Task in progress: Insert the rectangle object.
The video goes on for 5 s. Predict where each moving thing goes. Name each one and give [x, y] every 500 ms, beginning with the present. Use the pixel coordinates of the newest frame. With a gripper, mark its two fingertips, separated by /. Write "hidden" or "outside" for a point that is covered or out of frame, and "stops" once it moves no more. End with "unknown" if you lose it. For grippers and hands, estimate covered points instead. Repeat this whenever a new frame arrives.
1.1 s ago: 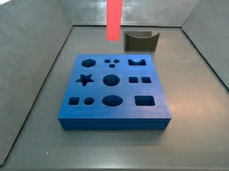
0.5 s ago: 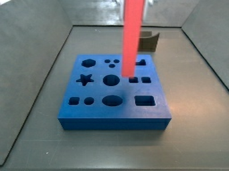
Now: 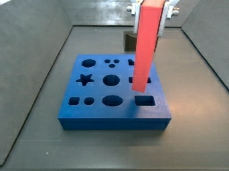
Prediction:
red rectangular peg: [146, 45] [143, 55] [141, 66] [144, 67] [151, 68] [155, 69] [157, 66] [157, 64] [157, 63] [156, 67] [152, 70]
gripper: [160, 33]/[136, 30] [155, 46]/[134, 39] [148, 62]/[135, 51] [146, 62]/[139, 50] [155, 65]/[150, 53] [160, 65]/[156, 52] [160, 62]/[157, 50] [159, 63]/[154, 50] [162, 58]/[157, 46] [158, 65]/[153, 52] [154, 67]/[150, 54]

